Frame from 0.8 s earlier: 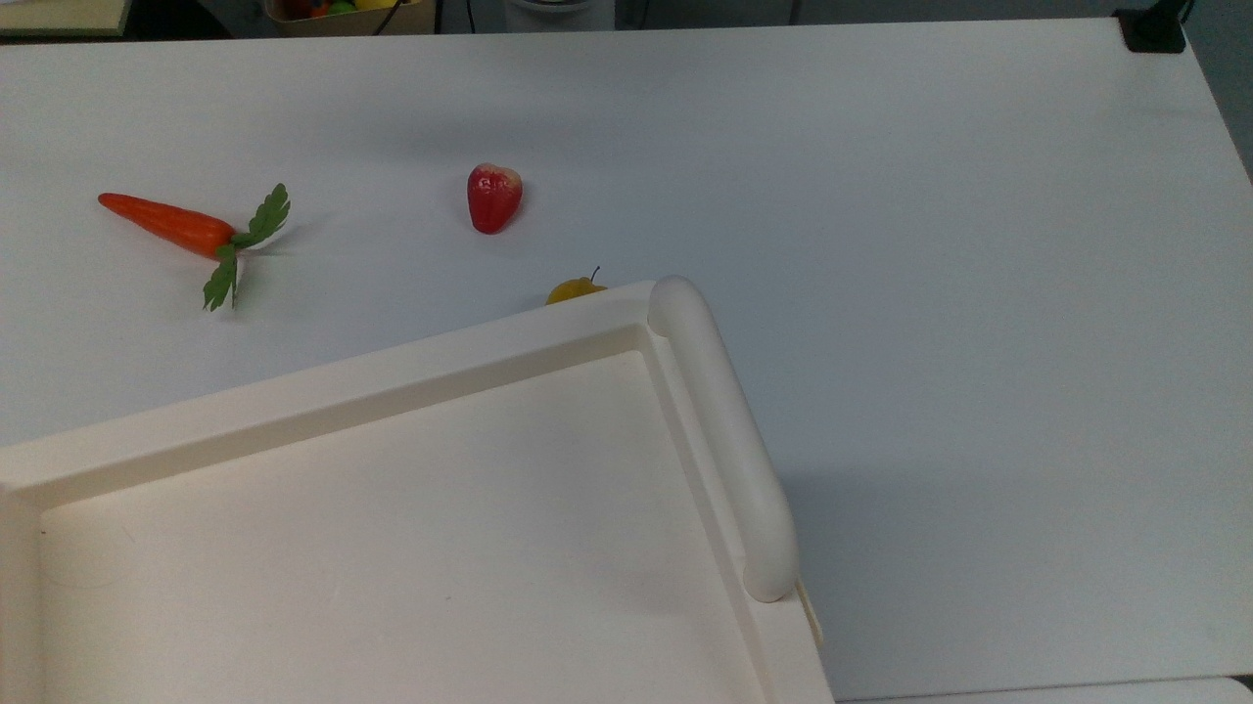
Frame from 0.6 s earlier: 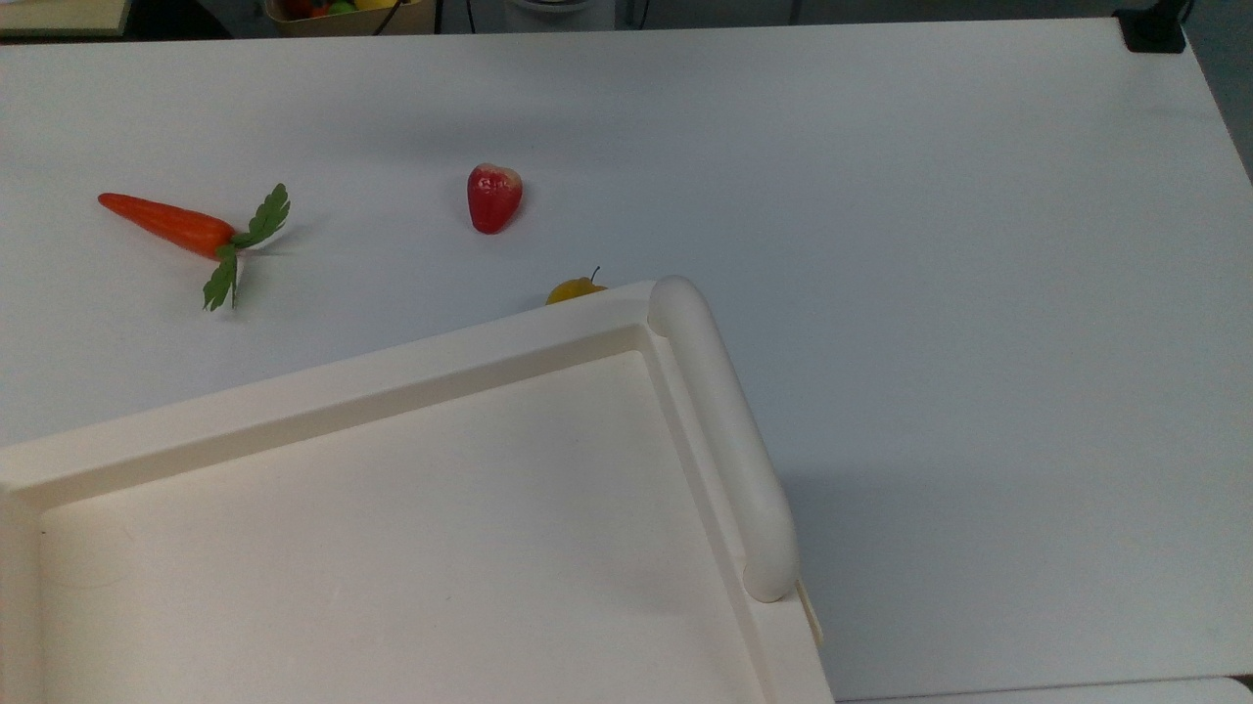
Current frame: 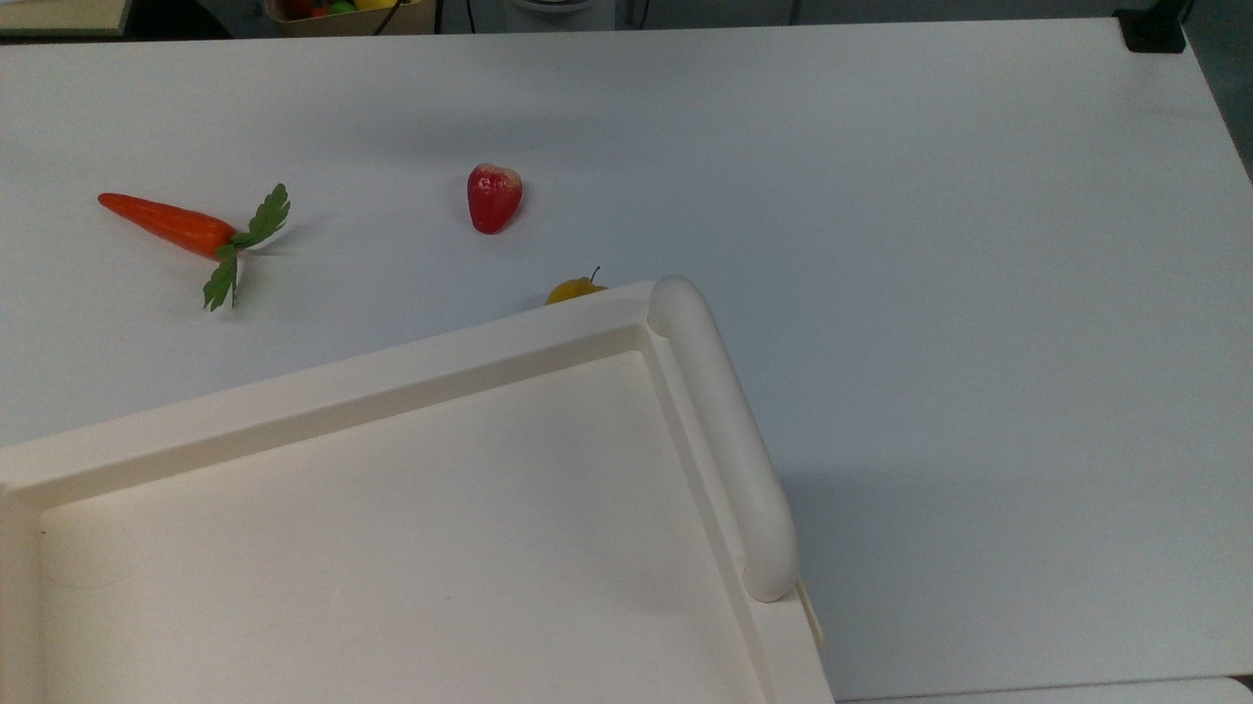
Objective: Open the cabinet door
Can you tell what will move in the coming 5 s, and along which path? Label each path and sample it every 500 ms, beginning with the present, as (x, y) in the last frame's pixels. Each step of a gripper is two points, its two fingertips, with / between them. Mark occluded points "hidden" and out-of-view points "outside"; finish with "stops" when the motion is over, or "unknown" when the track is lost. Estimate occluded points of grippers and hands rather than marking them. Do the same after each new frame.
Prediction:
gripper: (223, 1)/(326, 17) (223, 1)/(326, 17) (222, 3)/(328, 15) (222, 8)/(326, 10) (254, 87)/(363, 86) (331, 229)/(455, 224) (432, 353)/(562, 350) (510, 406)/(638, 403) (562, 414)/(634, 412) (568, 420)/(597, 420) (573, 404)/(601, 404)

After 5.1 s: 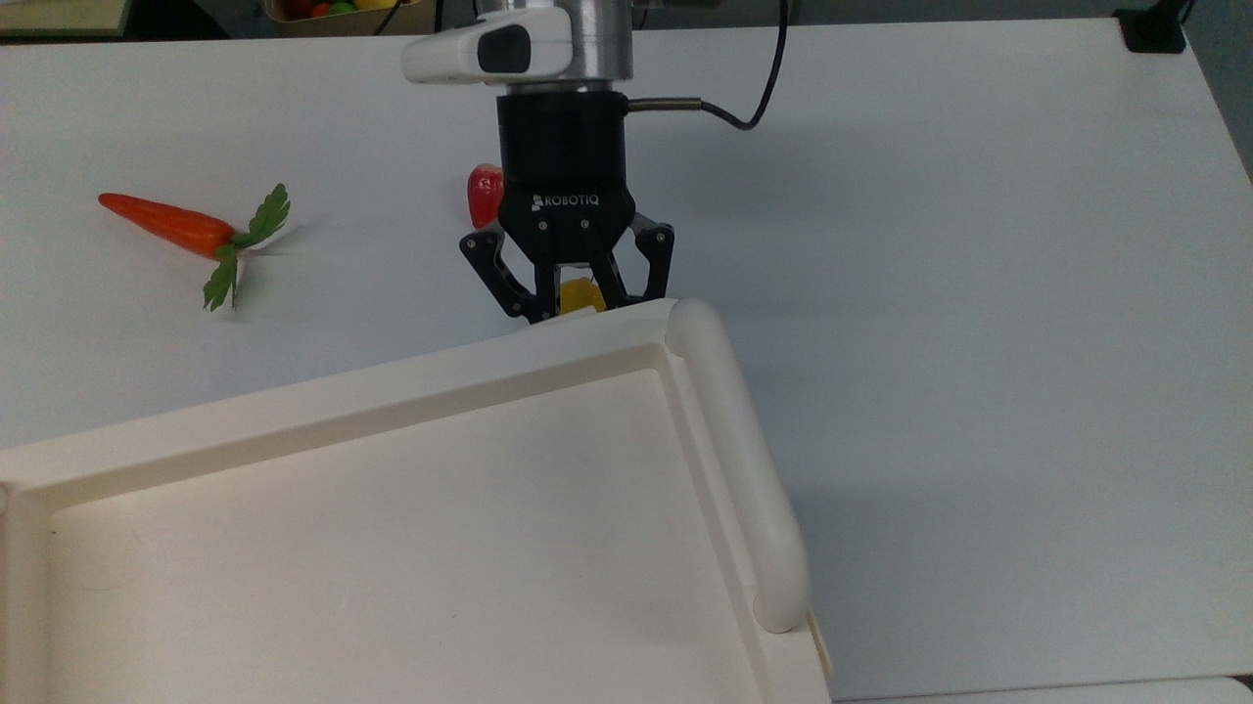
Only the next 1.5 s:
cream cabinet door: (407, 411) (362, 343) (341, 315) (332, 308)
gripper: (566, 386)/(594, 385) (489, 282)/(513, 282) (340, 163)/(413, 170) (321, 48)/(421, 68)

